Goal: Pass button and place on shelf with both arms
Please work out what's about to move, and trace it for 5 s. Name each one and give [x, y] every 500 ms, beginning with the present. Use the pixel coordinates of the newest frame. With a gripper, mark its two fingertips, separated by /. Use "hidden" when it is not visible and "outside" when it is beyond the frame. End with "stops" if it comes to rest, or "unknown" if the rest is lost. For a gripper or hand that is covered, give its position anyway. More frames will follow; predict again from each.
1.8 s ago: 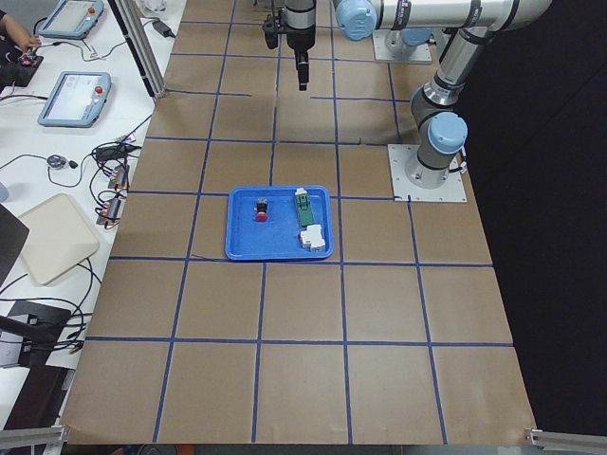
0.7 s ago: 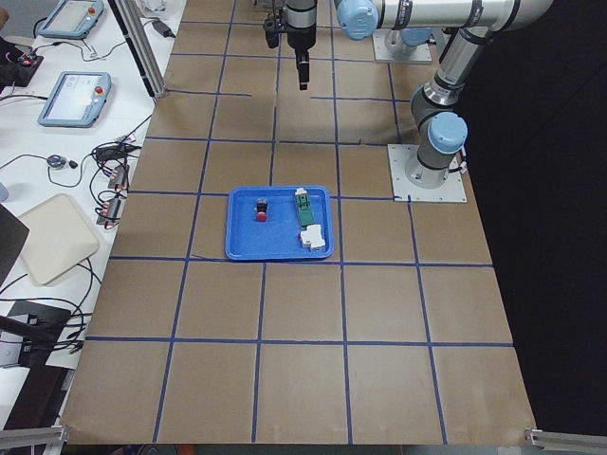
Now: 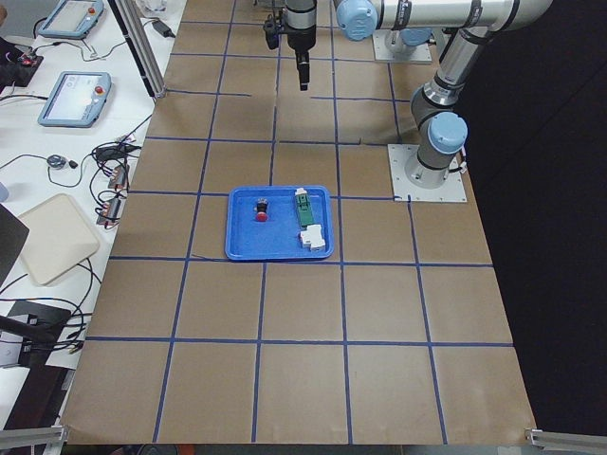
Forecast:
robot's left gripper: [304, 90]/[302, 71] [304, 90]/[302, 71] [301, 111]/[294, 91] [300, 168]/[282, 148] [293, 201]/[268, 187] [277, 206]/[249, 198] [273, 210]/[246, 206] [273, 210]/[247, 208] [276, 213]/[250, 212] stops

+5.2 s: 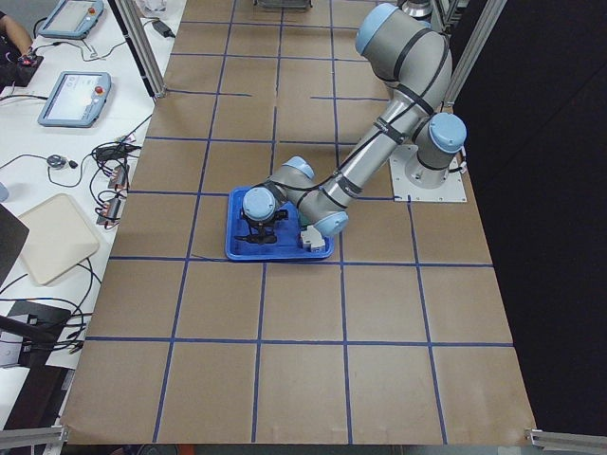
robot's left gripper: [279, 216]/[253, 216] [279, 218]/[254, 217] [279, 218]/[254, 218] [273, 218]/[261, 218] [273, 212]/[261, 212] [263, 192]/[251, 190] [254, 135]/[243, 130] [265, 87]/[255, 82] [273, 59]/[263, 55] [280, 38]/[270, 34] [288, 28]/[278, 24]
robot's right gripper: outside outside outside outside outside outside outside outside outside outside [294, 1]/outside

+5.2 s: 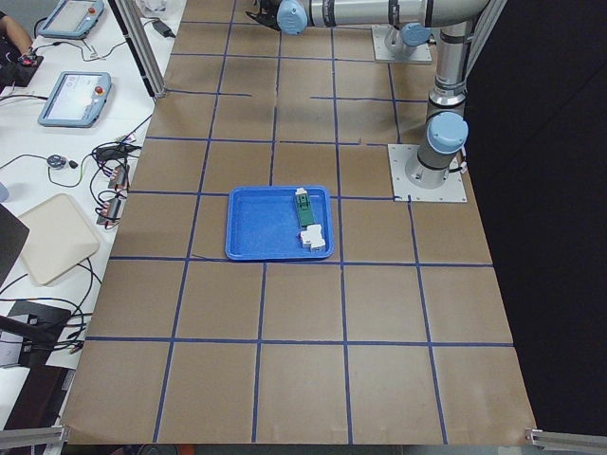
robot's left gripper: [290, 25]/[280, 21] [291, 23]/[281, 19] [291, 23]/[281, 19] [291, 22]/[281, 17] [292, 19]/[282, 15] [292, 17]/[282, 13] [293, 14]/[282, 9] [293, 18]/[273, 9] [273, 64]/[255, 50] [276, 102]/[260, 85] [294, 95]/[282, 78]
robot's right gripper: [293, 2]/outside [294, 4]/[271, 2] [297, 4]/[273, 2] [302, 6]/[278, 5] [300, 7]/[280, 6] [294, 7]/[284, 6] [294, 7]/[284, 6] [294, 8]/[283, 7] outside outside outside

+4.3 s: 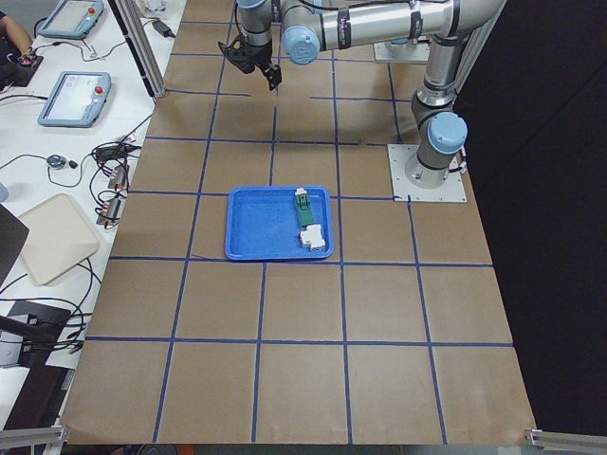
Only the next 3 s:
robot's left gripper: [273, 89]/[255, 73] [286, 98]/[272, 81] [297, 92]/[287, 75] [297, 82]/[294, 63] [306, 86]/[303, 67] stops

